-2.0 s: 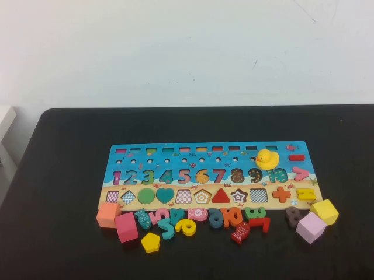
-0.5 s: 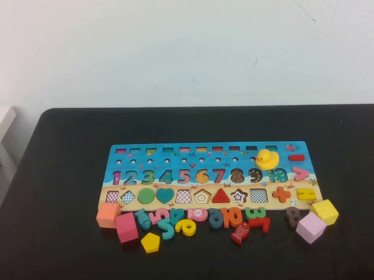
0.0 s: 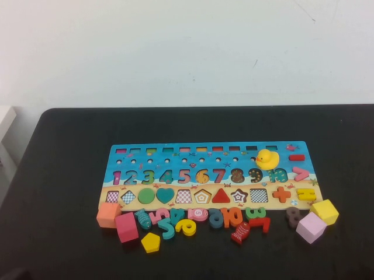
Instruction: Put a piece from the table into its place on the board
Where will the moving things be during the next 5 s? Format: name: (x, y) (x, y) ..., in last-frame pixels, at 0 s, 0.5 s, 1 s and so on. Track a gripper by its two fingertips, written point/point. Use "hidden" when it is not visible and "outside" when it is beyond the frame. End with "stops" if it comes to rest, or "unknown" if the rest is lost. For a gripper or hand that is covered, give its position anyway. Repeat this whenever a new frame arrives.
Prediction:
yellow pentagon piece: (151, 243) (151, 243) (151, 243) (151, 243) (151, 243) (151, 243) (151, 243) (153, 246) (153, 246) (154, 229) hidden
robot's left gripper: (29, 279)/(30, 279) (53, 246)/(53, 246) (124, 224)/(124, 225) (139, 244)/(155, 263) (155, 237)/(170, 257) (153, 230)/(169, 245) (152, 239)/(168, 254) (146, 239)/(161, 255) (151, 243)/(161, 253) (150, 226)/(161, 236) (169, 175)/(181, 185)

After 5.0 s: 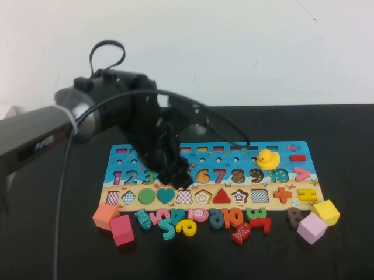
yellow pentagon piece: hidden hidden (203, 190) (203, 195) (202, 198) (201, 200) (200, 202) (199, 202) (199, 199) (198, 189) (200, 193)
number and shape puzzle board: (210, 176) (210, 176) (210, 176) (210, 176) (210, 178) (209, 181) (208, 183) stops
robot's left gripper: (169, 175)/(181, 185) (196, 185)/(205, 196) (205, 184)/(209, 197) (205, 193)/(208, 206) (205, 195)/(207, 208) (205, 197)/(204, 210) (205, 200)/(201, 213) (204, 200)/(201, 213) (203, 200)/(202, 213) (200, 181)/(198, 195) (201, 194)/(199, 207)

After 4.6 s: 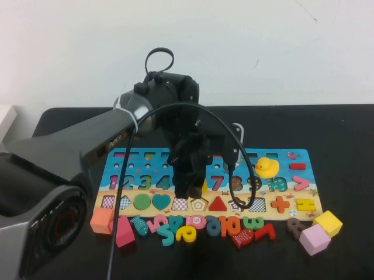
yellow pentagon piece: (198, 187) (200, 195) (201, 201) stops
robot's left gripper: (201, 183)/(199, 197) (202, 197)/(200, 210) (207, 193)/(205, 210) (201, 203)/(201, 205) (218, 203)/(218, 203) (217, 200)/(217, 200) (208, 191)/(208, 191) (178, 161)/(178, 161) (113, 216)/(113, 217) outside outside

